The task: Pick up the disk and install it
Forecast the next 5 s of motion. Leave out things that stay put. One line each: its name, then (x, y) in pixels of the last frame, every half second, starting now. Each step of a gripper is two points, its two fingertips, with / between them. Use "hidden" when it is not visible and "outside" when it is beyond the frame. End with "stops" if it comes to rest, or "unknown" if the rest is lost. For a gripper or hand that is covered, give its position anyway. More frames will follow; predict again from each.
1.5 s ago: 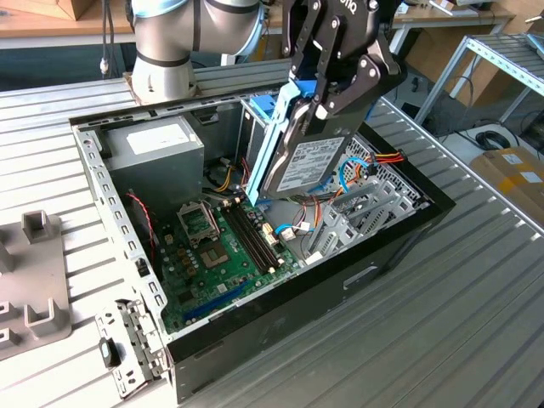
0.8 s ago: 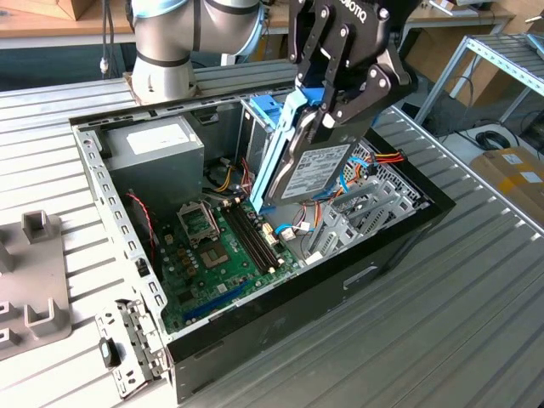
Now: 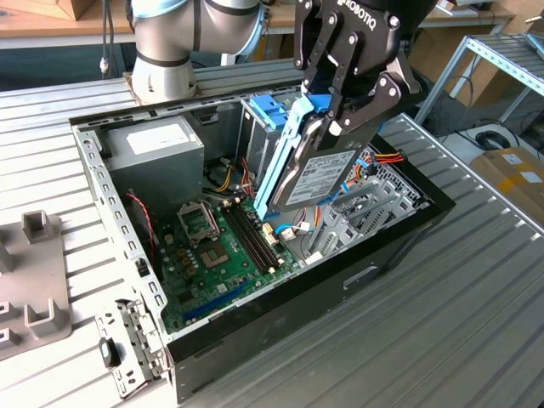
hard disk in blue caddy: (323, 151) (325, 152) (327, 153) (329, 154) (331, 155) (334, 157) (336, 158) (339, 158) (342, 159) (345, 159) (348, 159)
gripper: (311, 126)/(325, 146) (312, 127)/(327, 147) (314, 127)/(329, 147) (316, 127)/(331, 147) (319, 128)/(334, 149) (321, 130)/(336, 150) (324, 131)/(339, 152) (326, 132)/(341, 152) (329, 132)/(345, 152) (332, 133)/(348, 153) (335, 133)/(350, 153)

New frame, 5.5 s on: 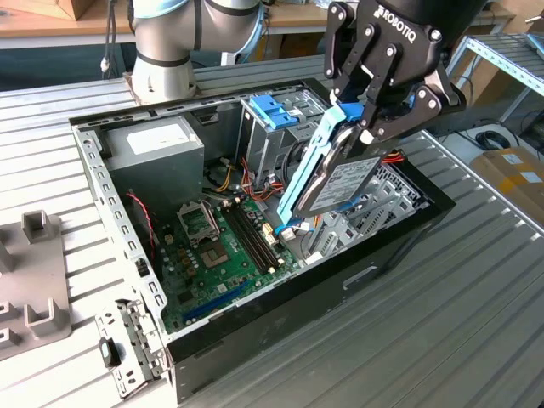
hard disk in blue caddy: (350, 160) (353, 159) (355, 159) (358, 159) (361, 158) (364, 157) (367, 156) (370, 155) (372, 155) (375, 154) (377, 154)
gripper: (338, 133)/(353, 153) (340, 133)/(356, 153) (343, 133)/(359, 153) (345, 132)/(361, 152) (349, 131)/(364, 151) (351, 131)/(367, 150) (354, 130)/(370, 149) (357, 129)/(373, 149) (360, 129)/(376, 148) (362, 128)/(378, 147) (365, 128)/(381, 147)

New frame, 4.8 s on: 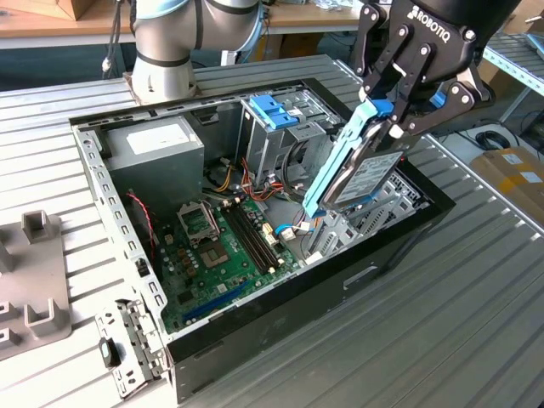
hard disk in blue caddy: (377, 154) (379, 154) (381, 153) (383, 153) (385, 153) (387, 152) (390, 152) (392, 151) (394, 150) (396, 150) (399, 149)
gripper: (364, 128)/(380, 147) (366, 128)/(382, 146) (369, 127)/(385, 146) (371, 127)/(387, 146) (373, 127)/(389, 146) (375, 127)/(391, 146) (378, 127)/(394, 145) (380, 126)/(396, 144) (383, 125)/(399, 144) (385, 125)/(401, 143) (387, 124)/(403, 142)

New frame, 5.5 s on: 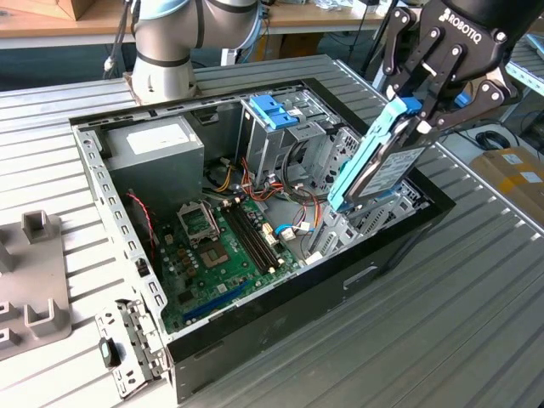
hard disk in blue caddy: (401, 149) (403, 148) (405, 148) (407, 147) (409, 147) (411, 147) (413, 146) (414, 146) (415, 145) stops
gripper: (390, 124)/(406, 142) (392, 123)/(408, 141) (394, 123)/(410, 141) (396, 123)/(412, 140) (399, 122)/(415, 139) (401, 122)/(416, 139) (402, 121)/(418, 139) (404, 121)/(420, 138) (406, 121)/(422, 138) stops

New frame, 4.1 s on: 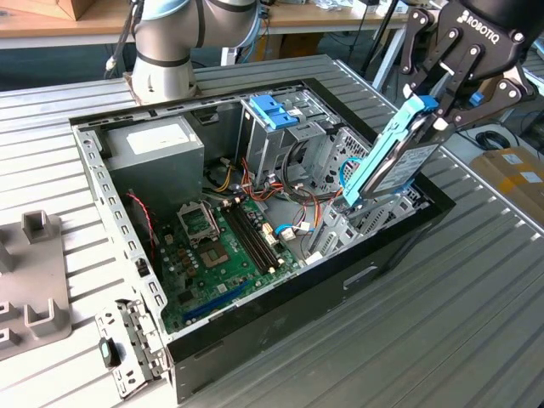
hard disk in blue caddy: (416, 145) (418, 145) (419, 145) (421, 145) (424, 144) (427, 144) (429, 143) (430, 143) stops
gripper: (406, 121)/(422, 138) (408, 120)/(424, 137) (410, 120)/(425, 137) (411, 120)/(427, 137) (415, 119)/(431, 136) (418, 119)/(434, 135) (420, 118)/(436, 135) (421, 118)/(437, 134) (423, 117)/(439, 133) stops

